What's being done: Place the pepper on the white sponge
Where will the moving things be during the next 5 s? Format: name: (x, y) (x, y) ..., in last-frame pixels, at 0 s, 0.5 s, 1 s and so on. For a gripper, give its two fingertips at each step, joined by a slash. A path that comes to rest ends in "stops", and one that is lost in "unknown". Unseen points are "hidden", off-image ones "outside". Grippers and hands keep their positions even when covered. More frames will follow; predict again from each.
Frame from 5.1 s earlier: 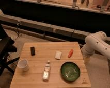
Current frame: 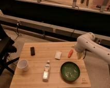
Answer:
robot's right gripper: (78, 58)/(72, 48) (78, 58)/(71, 48) (78, 58)/(71, 49) (78, 58)/(70, 49) (77, 58)/(70, 49) (77, 58)/(69, 49) (76, 58)/(69, 49) (76, 58)/(69, 50) stops

